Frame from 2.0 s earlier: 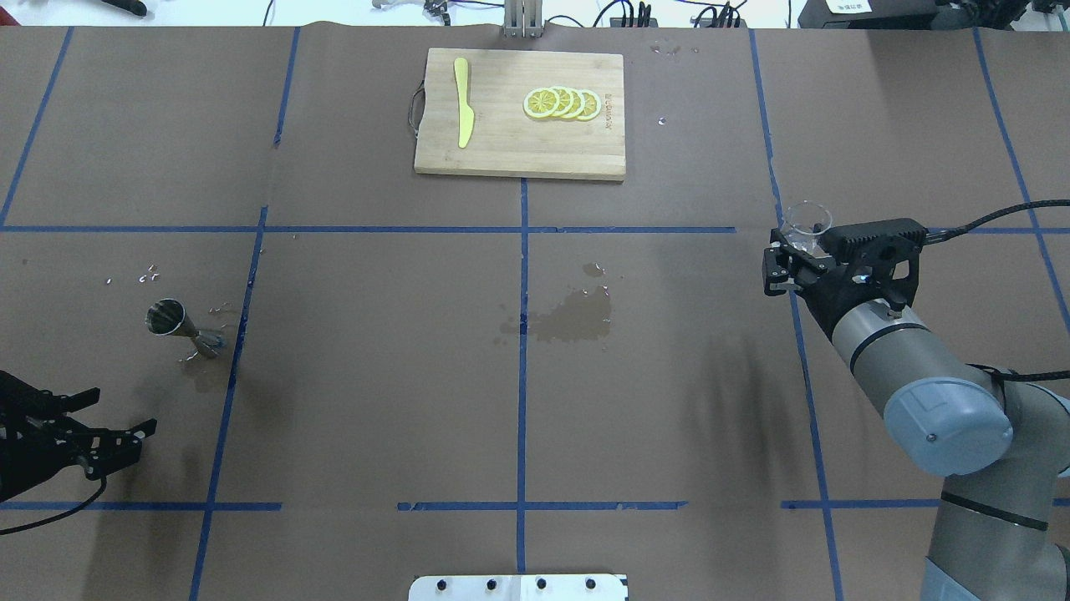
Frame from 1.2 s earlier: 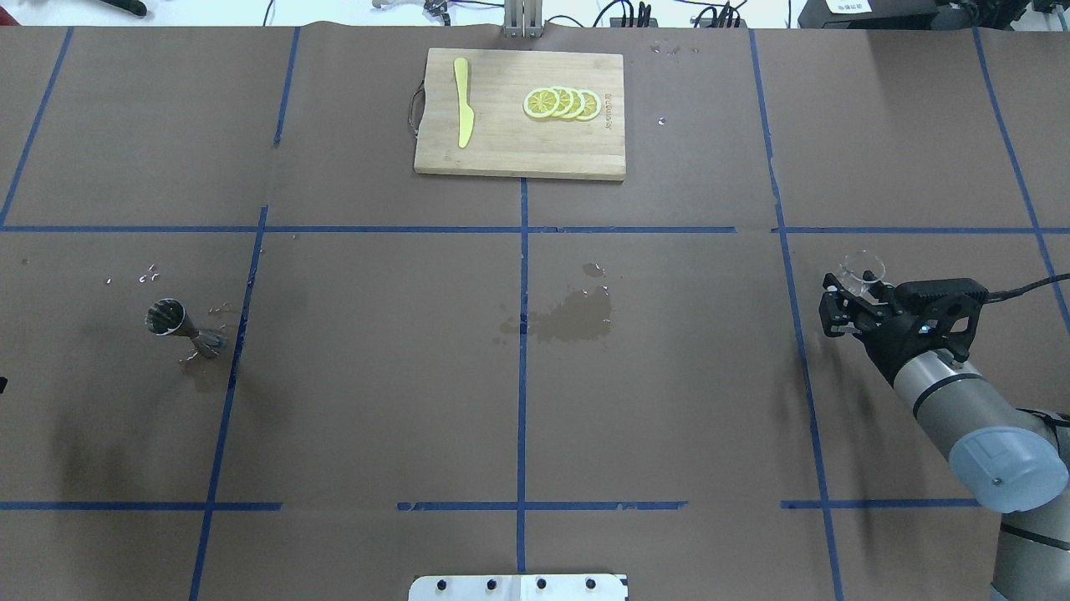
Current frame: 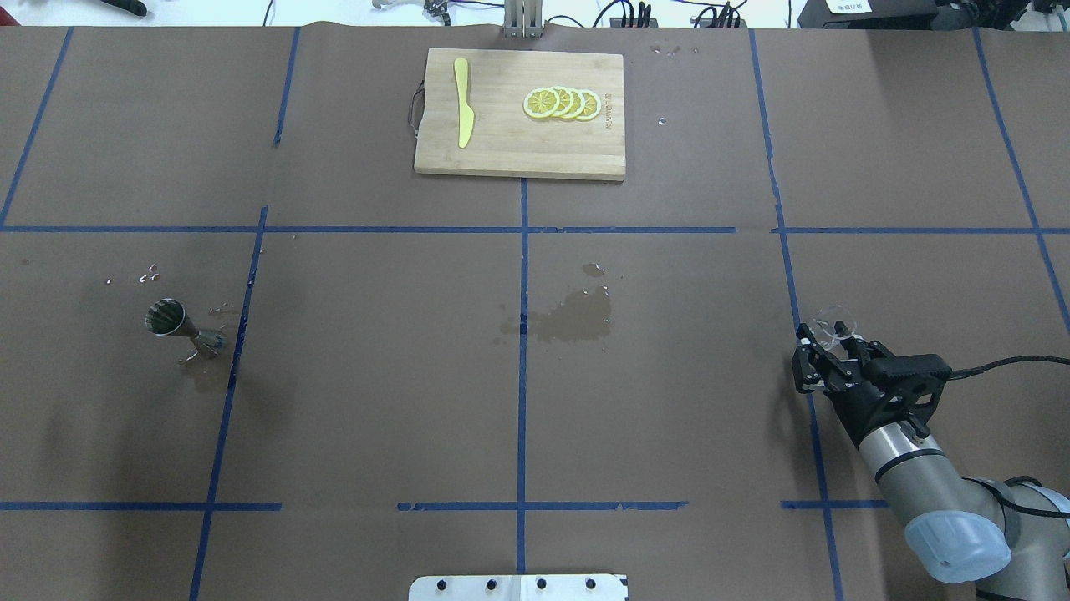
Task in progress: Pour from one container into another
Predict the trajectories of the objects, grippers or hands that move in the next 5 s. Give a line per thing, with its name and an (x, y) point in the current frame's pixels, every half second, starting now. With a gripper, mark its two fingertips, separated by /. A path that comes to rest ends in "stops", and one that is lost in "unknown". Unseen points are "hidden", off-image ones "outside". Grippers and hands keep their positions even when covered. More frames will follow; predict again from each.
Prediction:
robot's right gripper: (799, 324)/(832, 322) (794, 326)/(827, 323) (799, 327)/(831, 325) (800, 329)/(834, 327) (792, 334)/(846, 330) (805, 344)/(864, 339) (822, 364)/(879, 357) (861, 390)/(918, 381) (960, 362)/(1017, 353) outside outside

